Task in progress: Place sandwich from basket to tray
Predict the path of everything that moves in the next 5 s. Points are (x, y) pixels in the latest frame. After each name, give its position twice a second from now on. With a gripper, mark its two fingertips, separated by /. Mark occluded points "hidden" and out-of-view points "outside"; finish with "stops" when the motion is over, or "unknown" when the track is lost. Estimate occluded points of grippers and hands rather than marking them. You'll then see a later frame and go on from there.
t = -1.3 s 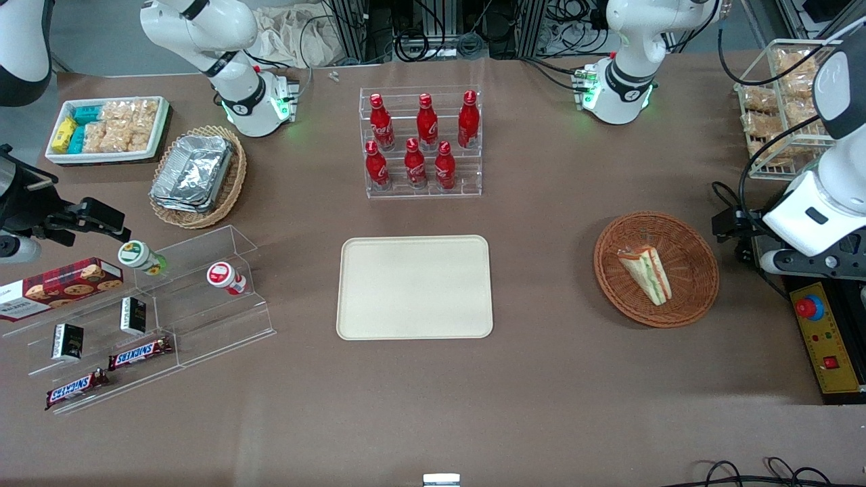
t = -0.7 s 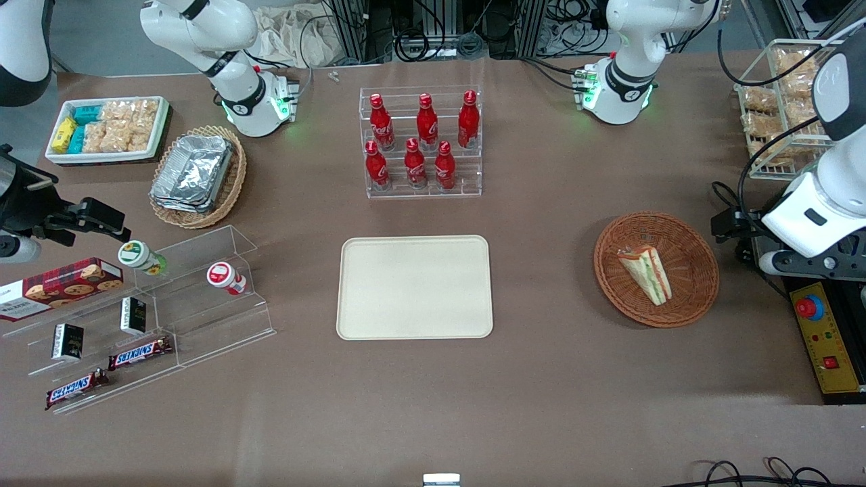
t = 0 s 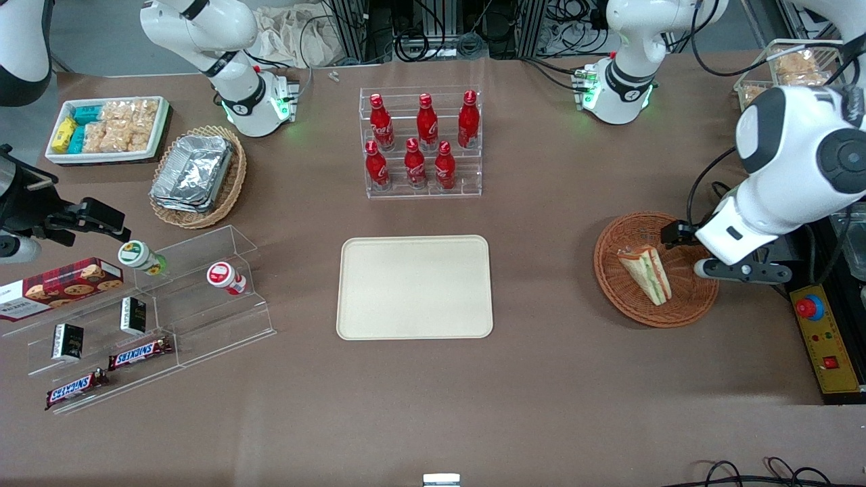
wrapped triangular sandwich: (647, 273) (647, 273) (647, 273) (647, 273) (647, 274) (659, 268) (652, 253) (583, 254) (505, 273) (482, 289) hidden
gripper: (668, 246)/(716, 250) (648, 256)/(690, 256) (637, 261)/(675, 258) (634, 268)/(670, 263) (642, 269)/(660, 267) (657, 264)/(664, 263) (671, 244)/(679, 243) (576, 238)/(584, 239) (494, 258)/(500, 260) (472, 278)/(478, 279) (465, 282)/(476, 284)

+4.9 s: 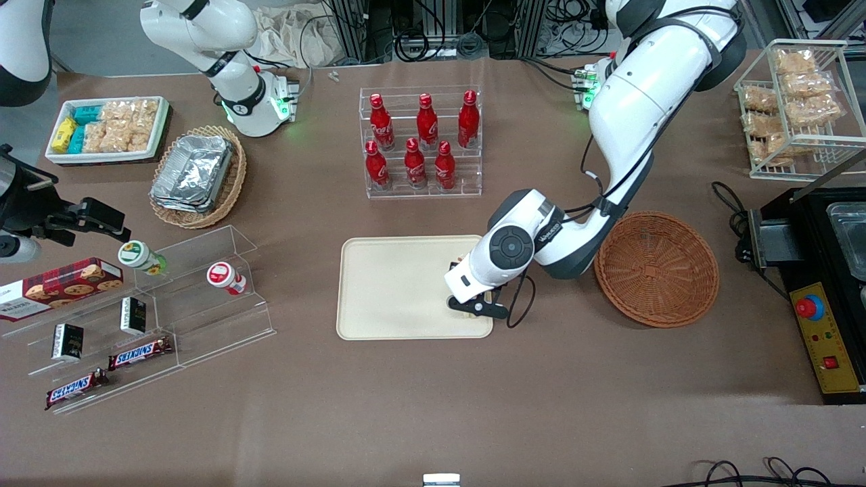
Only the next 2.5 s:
gripper: (468, 281)/(473, 283) (462, 282)/(492, 285) (534, 270)/(579, 276) (658, 256)/(713, 260) (701, 249)/(759, 249) (727, 253)/(786, 249)

